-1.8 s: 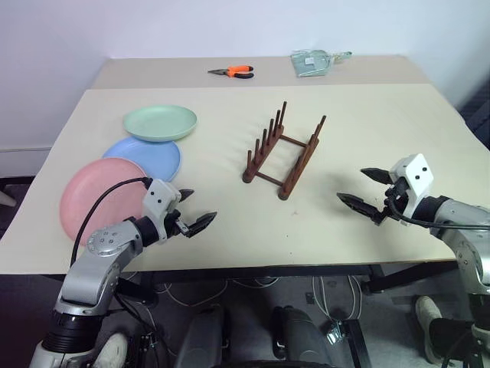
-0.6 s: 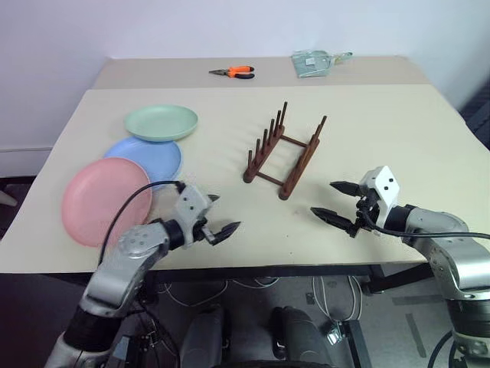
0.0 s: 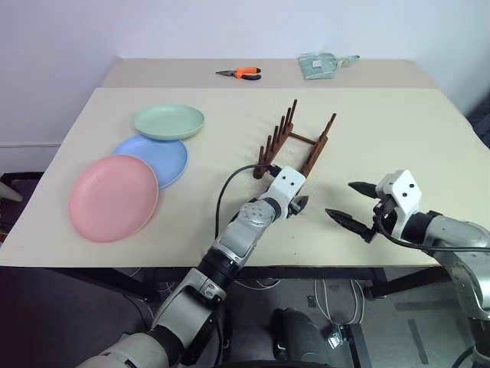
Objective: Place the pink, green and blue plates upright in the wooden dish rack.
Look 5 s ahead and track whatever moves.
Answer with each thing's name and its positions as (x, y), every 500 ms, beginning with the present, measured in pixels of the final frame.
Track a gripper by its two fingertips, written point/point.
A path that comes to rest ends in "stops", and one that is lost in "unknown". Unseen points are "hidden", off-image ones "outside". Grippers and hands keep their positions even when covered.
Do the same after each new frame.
wooden dish rack: (292, 153) (309, 156) (308, 163) (307, 170) (307, 169) (307, 158) (302, 153) stops
pink plate: (113, 199) (109, 200) (111, 199) (113, 198) (115, 198) (114, 199) (105, 204) (100, 205) (100, 205) (115, 172) (196, 104)
green plate: (168, 122) (165, 123) (166, 123) (168, 123) (169, 123) (168, 124) (159, 125) (153, 125) stops
blue plate: (149, 163) (144, 163) (146, 163) (147, 163) (149, 163) (149, 164) (140, 166) (135, 166) (135, 166) (135, 166) (132, 168)
left gripper: (291, 184)/(309, 196) (280, 186)/(295, 195) (272, 190)/(285, 200) (264, 194)/(275, 205) (262, 189)/(272, 199) (265, 175)/(275, 183) (222, 156)/(242, 169) (111, 155)/(140, 159) (86, 204)/(99, 202) (73, 189)/(78, 185) (145, 109)/(149, 104)
right gripper: (348, 184)/(325, 209) (352, 199)/(332, 226) (348, 199)/(329, 219) (344, 198)/(326, 211) (342, 191)/(326, 200) (341, 179)/(328, 188) (328, 170)/(312, 190) (302, 165)/(286, 196) (290, 168)/(277, 200) (288, 163)/(276, 198) (260, 121)/(252, 162)

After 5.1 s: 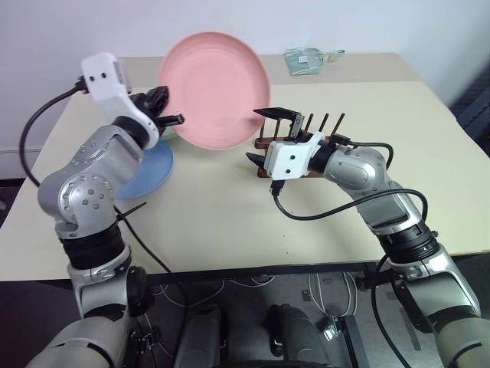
pink plate: (214, 90) (242, 93) (338, 59) (360, 72) (364, 97) (361, 108) (355, 108) (360, 95) (367, 81) (371, 86) (362, 108)
left gripper: (164, 91)/(167, 87) (191, 92)/(194, 87) (166, 109)/(189, 112) (177, 134)/(200, 142) (198, 160)/(216, 173) stops
right gripper: (253, 110)/(246, 153) (248, 131)/(252, 140) (337, 82)/(333, 84) (356, 84)/(350, 85) (358, 98)/(351, 100) (362, 94)/(339, 96) (358, 95)/(348, 96) (364, 82)/(357, 83) (374, 66)/(367, 67) (379, 66)/(372, 67) (369, 77)/(362, 78)

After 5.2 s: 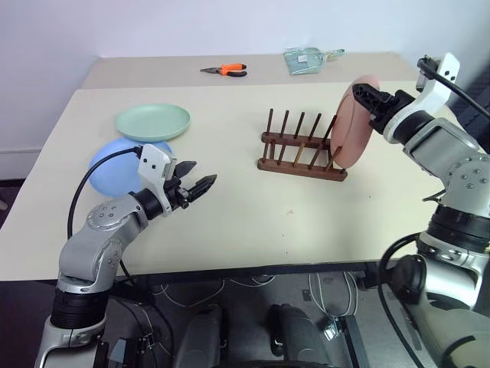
green plate: (152, 123) (147, 124) (159, 120) (159, 121) (167, 113) (200, 72) (250, 87) (257, 87) (334, 54) (336, 88) (325, 102)
left gripper: (197, 162)/(217, 175) (90, 153)/(103, 147) (84, 175)/(96, 169) (120, 131)/(128, 126) (146, 126)/(152, 118) (159, 79)/(163, 74) (205, 88)/(209, 84) (175, 51)/(185, 28) (151, 111)/(166, 106) (189, 138)/(207, 143) (193, 141)/(212, 147)
right gripper: (361, 84)/(353, 86) (342, 21)/(322, 53) (245, 145)/(235, 190) (253, 155)/(242, 194) (265, 148)/(252, 187) (264, 116)/(250, 159) (261, 115)/(258, 146) (266, 119)/(269, 127) (329, 77)/(321, 78) (330, 96)/(323, 97) (327, 100)/(313, 101)

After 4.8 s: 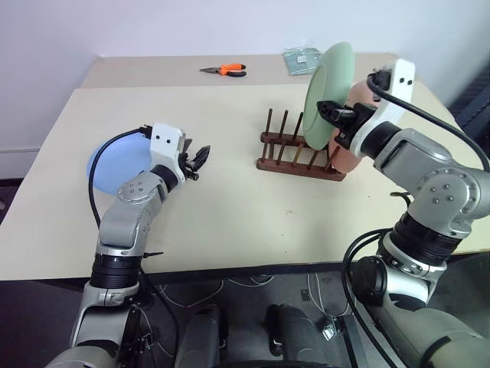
green plate: (328, 96) (321, 112) (317, 121) (320, 122) (323, 123) (318, 122) (316, 121) (319, 122) (317, 122) stops
blue plate: (129, 164) (129, 164) (131, 164) (137, 163) (146, 163) (213, 112) (243, 94) (257, 43) (278, 53) (289, 85) (287, 72)
left gripper: (192, 140)/(210, 146) (195, 142)/(216, 150) (183, 145)/(213, 155) (142, 164)/(157, 166) (111, 178)/(114, 174) (167, 115)/(171, 111) (189, 94)/(198, 84) (137, 107)/(155, 94) (130, 131)/(150, 121) (153, 143)/(172, 138) (159, 147)/(179, 143)
right gripper: (324, 102)/(317, 103) (331, 97)/(307, 98) (332, 83)/(300, 95) (286, 114)/(266, 143) (250, 138)/(240, 180) (250, 124)/(244, 165) (246, 128)/(247, 150) (256, 74)/(253, 79) (277, 56)/(269, 57) (289, 69)/(282, 69) (288, 51)/(281, 52)

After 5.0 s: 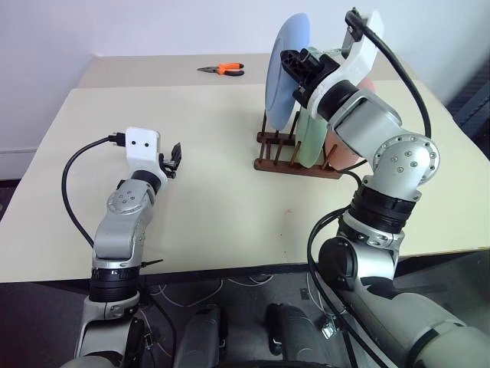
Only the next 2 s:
blue plate: (287, 72) (286, 98) (278, 118) (286, 119) (286, 119)
left gripper: (159, 147)/(179, 143) (162, 148)/(182, 143) (165, 146)/(185, 142) (153, 170)/(174, 171) (163, 186)/(185, 190)
right gripper: (288, 51)/(281, 52) (287, 78)/(280, 79) (304, 48)/(275, 54) (369, 154)/(351, 174) (377, 168)/(358, 184)

